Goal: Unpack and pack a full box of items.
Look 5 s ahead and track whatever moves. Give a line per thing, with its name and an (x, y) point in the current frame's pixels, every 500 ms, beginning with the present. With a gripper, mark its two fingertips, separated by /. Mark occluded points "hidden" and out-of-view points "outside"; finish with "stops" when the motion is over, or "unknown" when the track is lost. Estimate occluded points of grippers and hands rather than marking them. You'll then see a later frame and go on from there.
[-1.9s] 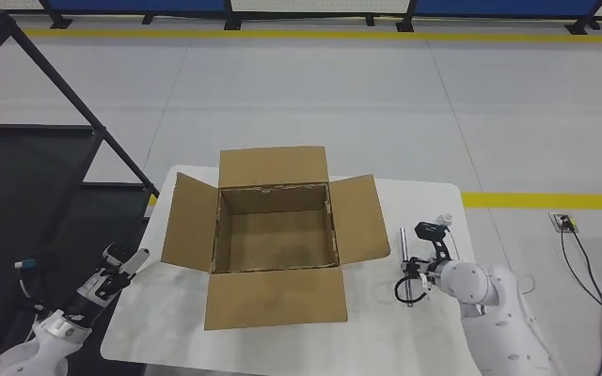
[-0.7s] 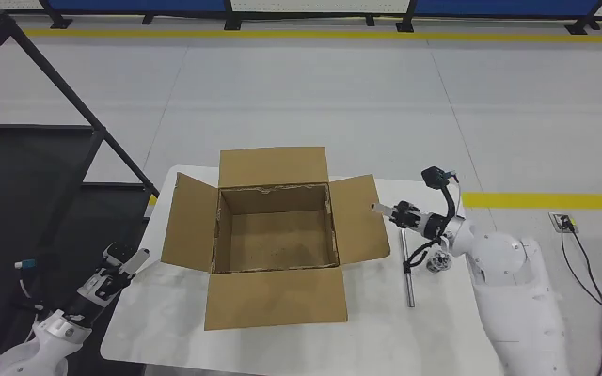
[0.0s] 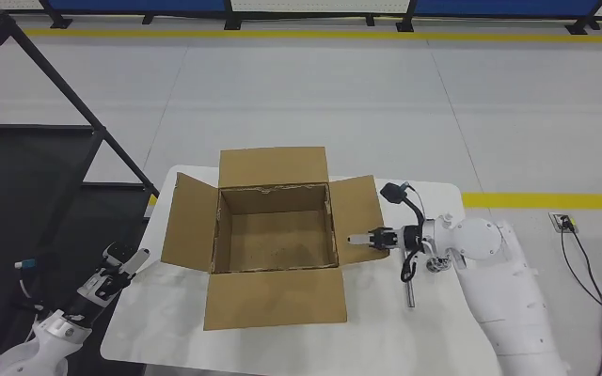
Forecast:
cardboard box: (277, 239) (266, 243) stops
metal rod with black band: (407, 268) (407, 268) (407, 268) (407, 268) (407, 268) (407, 268) (407, 268) (407, 268) (408, 255) (389, 210) (329, 191)
robot's right gripper: (349, 239)/(373, 237) (339, 267)/(364, 257) (368, 248)/(398, 247) (369, 245)/(402, 244) (389, 255)/(431, 257) (394, 266)/(416, 266) (395, 265)/(415, 266) (398, 267)/(413, 268) (403, 264)/(404, 264) (406, 203)/(407, 203) (311, 188)/(312, 187)

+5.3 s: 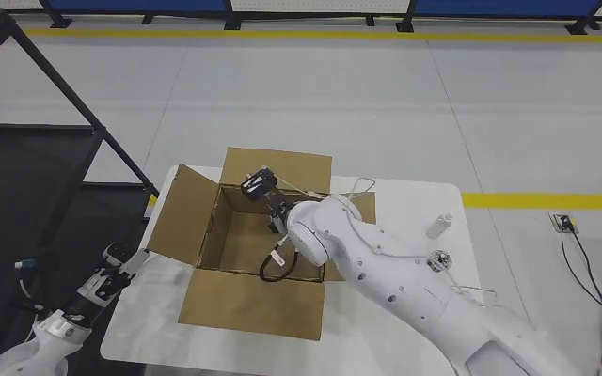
metal rod with black band: (285, 208) hidden hidden hidden hidden hidden (277, 255) stops
robot's right gripper: (276, 214)/(277, 213) (271, 241)/(272, 240) (276, 249)/(277, 248) (277, 255)/(280, 252) (277, 255)/(280, 252) (267, 264)/(291, 243) (247, 253)/(287, 223) (222, 262)/(271, 228) (349, 269)/(416, 253) (426, 270)/(483, 285) (417, 252)/(466, 268)

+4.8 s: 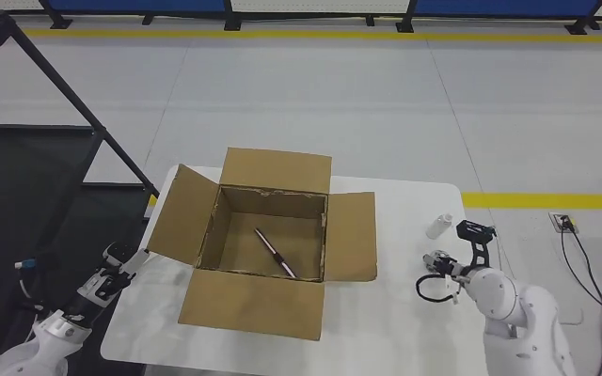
round metal part: (438, 261) (438, 261) (413, 243) (372, 211) hidden hidden hidden hidden hidden hidden hidden
robot's right gripper: (422, 256)/(473, 272) (420, 253)/(457, 266) (430, 242)/(450, 247) (356, 212)/(380, 208) (272, 214)/(291, 204) (269, 232)/(287, 225) (269, 233)/(286, 226) (277, 237)/(294, 232) (265, 241)/(307, 229) (242, 232)/(288, 212) (274, 223)/(329, 208)

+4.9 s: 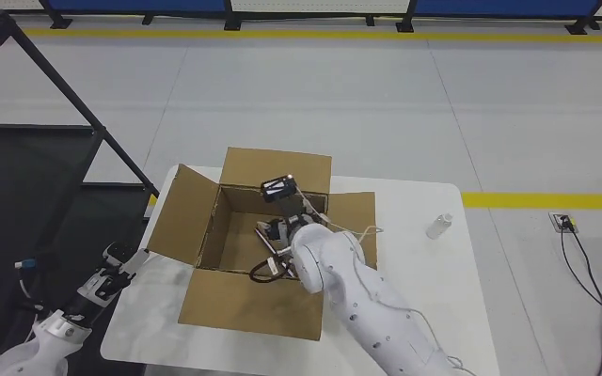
small clear plastic bottle: (439, 226) (439, 226) (439, 226) hidden hidden hidden (339, 196) hidden hidden hidden hidden
robot's right gripper: (255, 226)/(308, 207) (373, 208)/(430, 227) (420, 206)/(469, 235) (425, 207)/(463, 228) (441, 213)/(453, 220) (427, 188)/(441, 195) (330, 184)/(344, 183) (288, 216)/(300, 210) (292, 234)/(304, 228) (288, 243)/(310, 233) (274, 247)/(322, 225)

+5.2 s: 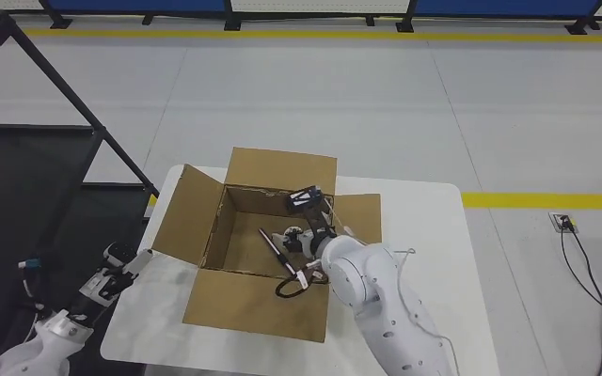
robot's left gripper: (125, 245)/(150, 253) (157, 245)/(187, 257) (189, 246)/(219, 268) (211, 247)/(242, 272) (221, 249)/(249, 271) (222, 248)/(249, 269) (226, 249)/(253, 269) (195, 240)/(220, 261) (154, 267)/(176, 291) (192, 299)/(208, 331) (197, 303)/(204, 341)
robot's right gripper: (270, 239)/(321, 219) (314, 237)/(353, 221) (371, 236)/(398, 229) (352, 242)/(368, 224) (315, 231)/(331, 210) (273, 228)/(304, 210) (265, 236)/(302, 215) (268, 233)/(305, 211) (274, 222)/(312, 205) (317, 178)/(355, 184) (323, 169)/(353, 183)

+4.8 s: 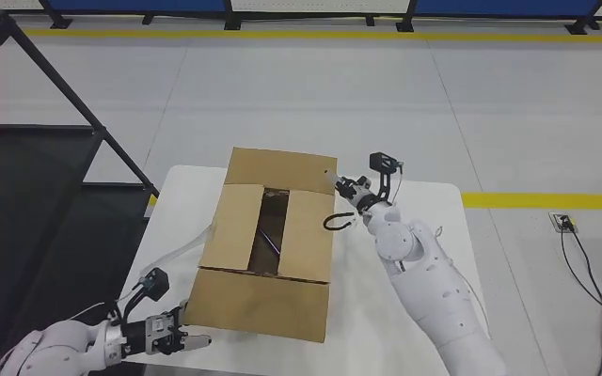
robot's left gripper: (198, 306)/(209, 344) (195, 297)/(197, 335) (192, 282)/(195, 315) (199, 270)/(210, 300) (207, 259)/(227, 286) (217, 256)/(239, 280) (228, 251)/(254, 275) (236, 247)/(265, 273) (232, 242)/(262, 265) (186, 229)/(213, 239) (170, 229)/(197, 236)
robot's right gripper: (324, 171)/(359, 183) (318, 167)/(343, 180) (319, 166)/(335, 176) (324, 169)/(332, 170) (313, 184)/(322, 176) (304, 199)/(316, 189) (292, 198)/(307, 201) (284, 208)/(303, 215) (298, 219)/(308, 229) (305, 220)/(311, 231) (306, 220)/(312, 231)

